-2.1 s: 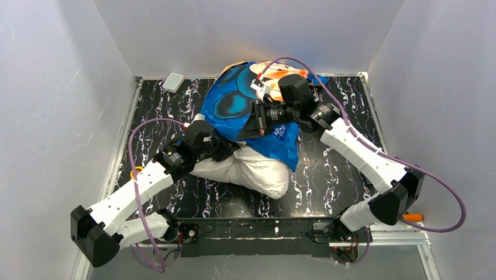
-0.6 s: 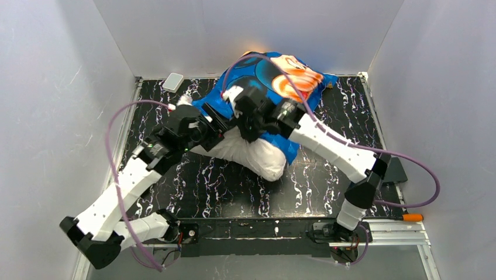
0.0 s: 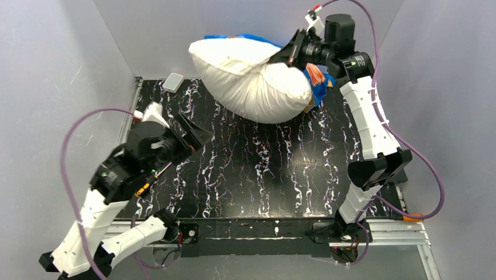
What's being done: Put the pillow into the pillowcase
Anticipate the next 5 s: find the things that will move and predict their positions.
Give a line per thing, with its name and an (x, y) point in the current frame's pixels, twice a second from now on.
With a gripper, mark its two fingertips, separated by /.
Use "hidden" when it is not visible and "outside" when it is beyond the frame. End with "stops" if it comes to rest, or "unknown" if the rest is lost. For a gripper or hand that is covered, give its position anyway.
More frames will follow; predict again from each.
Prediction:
white pillow: (256, 82) (260, 73) (260, 74) (260, 74) (260, 73) (259, 75) (256, 82) (253, 91) (250, 100) (241, 131) (240, 147)
orange and blue pillowcase: (279, 76) (290, 123) (291, 128) (293, 126) (296, 123) (293, 125) (276, 120) (254, 114) (232, 108) (203, 140) (196, 159)
left gripper: (212, 135)/(195, 154) (231, 136)/(217, 160) (229, 118)/(219, 142) (229, 111)/(220, 133) (235, 114)/(229, 125) (230, 117)/(226, 122) (233, 105)/(230, 109) (240, 88)/(236, 93) (246, 71)/(242, 76) (243, 105)/(239, 111) (245, 125)/(241, 130)
right gripper: (268, 60)/(272, 63) (272, 20)/(274, 24) (272, 23)/(274, 27) (271, 24)/(274, 28) (271, 27)/(273, 31) (269, 28)/(272, 32) (270, 51)/(272, 55) (271, 79)/(274, 86) (272, 108)/(276, 116) (288, 132)/(299, 139) (287, 139)/(304, 145)

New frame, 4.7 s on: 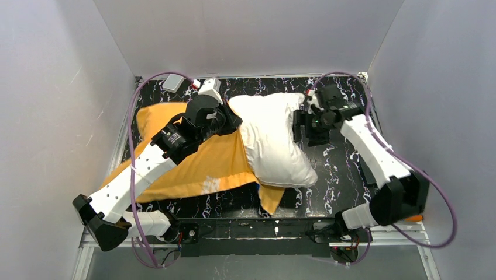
white pillow: (238, 144) (241, 148) (227, 152) (217, 154) (223, 153) (222, 152) (219, 152) (217, 152) (203, 158) stops
orange and blue pillowcase: (192, 155) (198, 161) (188, 159) (173, 158) (176, 158) (174, 160) (172, 162) (171, 164) (157, 166) stops
left gripper: (241, 123)/(237, 129) (247, 126)/(244, 131) (300, 113)/(290, 119) (318, 104)/(306, 113) (247, 109)/(245, 124) (247, 108)/(244, 123) (269, 104)/(263, 116) (291, 100)/(282, 108) (287, 101)/(275, 109) (228, 116)/(216, 125) (213, 138)/(199, 141)
right gripper: (295, 140)/(309, 145) (282, 138)/(302, 144) (266, 132)/(276, 137) (254, 126)/(262, 131) (262, 124)/(278, 130) (262, 121)/(277, 128) (256, 119)/(266, 125) (249, 117)/(255, 121) (239, 132)/(242, 135) (242, 140)/(246, 143) (243, 142)/(247, 145)

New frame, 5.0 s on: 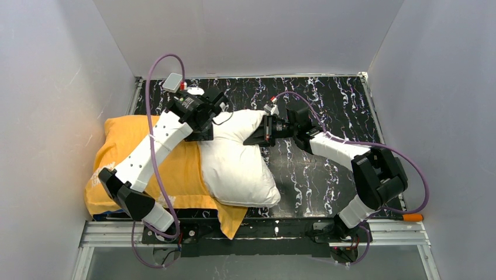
white pillow: (204, 159) (204, 159) (211, 158) (232, 147) (246, 127) (268, 127) (263, 137) (264, 136) (244, 144) (225, 150) (224, 150)
orange and blue pillowcase: (154, 167) (154, 167) (162, 165) (196, 151) (229, 109) (272, 102) (241, 112) (237, 108) (241, 108) (245, 110) (244, 110)
left gripper: (212, 138)/(199, 141) (196, 143)/(189, 144) (203, 136)/(198, 139) (244, 120)/(240, 125) (282, 102)/(277, 107) (285, 106)/(277, 112) (274, 123)/(256, 134) (248, 147)/(229, 164) (244, 145)/(224, 164) (245, 144)/(226, 159) (226, 166)/(216, 175)
right gripper: (243, 142)/(247, 145) (243, 142)/(247, 145) (249, 139)/(253, 142) (263, 128)/(267, 132) (273, 132)/(278, 136) (269, 134)/(277, 138) (270, 134)/(288, 140) (283, 130)/(304, 134) (263, 140)/(281, 143) (258, 139)/(274, 141) (265, 144)/(278, 143)

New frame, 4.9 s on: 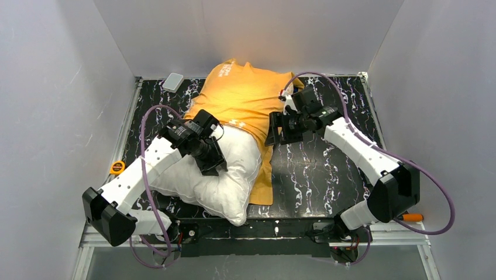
white pillow: (224, 150) (224, 150) (224, 148) (223, 144) (225, 138) (227, 132) (236, 125) (236, 126) (236, 129) (240, 132) (244, 136)
orange and blue pillowcase: (244, 111) (244, 109) (247, 110) (262, 117) (266, 119) (267, 120) (270, 116) (269, 118) (270, 122) (273, 124) (277, 126)
left gripper: (226, 166)/(215, 175) (226, 169)/(217, 175) (229, 169)/(222, 173) (234, 159)/(229, 161) (232, 162)/(225, 166) (228, 170)/(219, 177) (239, 153)/(232, 158) (236, 157)/(229, 162) (227, 165)/(219, 169) (218, 162)/(211, 166) (209, 159)/(202, 163)
right gripper: (266, 145)/(280, 144) (261, 140)/(269, 141) (258, 148)/(263, 149) (243, 165)/(248, 167) (238, 163)/(243, 165) (237, 156)/(242, 157) (231, 143)/(236, 146) (234, 141)/(241, 144) (238, 133)/(250, 136) (237, 131)/(249, 134) (237, 130)/(248, 132)

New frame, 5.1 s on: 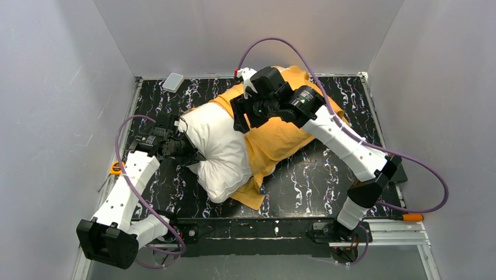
white pillow: (246, 137) (246, 137) (247, 137) (249, 133) (249, 134) (248, 132) (247, 130) (247, 130) (248, 132) (255, 140) (263, 152)
orange and blue pillowcase: (277, 126) (278, 126) (278, 126) (273, 126) (266, 116) (263, 110) (263, 108) (263, 108) (265, 114) (280, 132) (300, 153)
left gripper: (206, 158)/(200, 162) (208, 157)/(202, 162) (210, 156)/(203, 161) (221, 143)/(215, 148) (234, 150)/(228, 155) (238, 155)/(231, 160) (236, 158)/(229, 162) (235, 157)/(228, 161) (232, 150)/(227, 156) (227, 145)/(218, 153) (220, 144)/(205, 156)
right gripper: (236, 129)/(248, 131) (236, 125)/(245, 127) (235, 120)/(243, 122) (226, 125)/(231, 127) (222, 125)/(227, 127) (237, 134)/(248, 135) (256, 134)/(265, 136) (251, 130)/(256, 132) (237, 136)/(241, 138) (230, 145)/(238, 145) (228, 149)/(243, 147)

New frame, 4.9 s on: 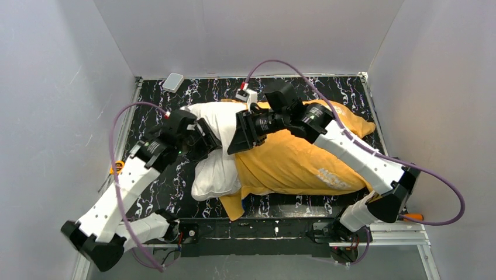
white pillow: (263, 151) (257, 157) (257, 156) (267, 139) (273, 125) (263, 129) (259, 130) (259, 129) (261, 126) (265, 127) (269, 132)
orange and blue pillowcase: (300, 153) (297, 155) (298, 155) (297, 134) (293, 114) (279, 110) (275, 106) (275, 106) (275, 106) (283, 112) (299, 125)
left gripper: (221, 144)/(207, 155) (212, 148)/(190, 161) (211, 143)/(188, 159) (224, 129)/(212, 140) (237, 120)/(232, 128) (249, 133)/(237, 148) (227, 157)/(210, 174) (244, 159)/(230, 175) (253, 151)/(244, 160) (248, 147)/(238, 156) (238, 146)/(223, 161)
right gripper: (228, 152)/(243, 150) (232, 129)/(249, 124) (243, 114)/(249, 115) (232, 102)/(237, 105) (223, 92)/(230, 96) (233, 105)/(248, 109) (264, 130)/(280, 129) (277, 143)/(288, 142) (275, 135)/(282, 136) (270, 137)/(276, 138) (263, 142)/(268, 143)

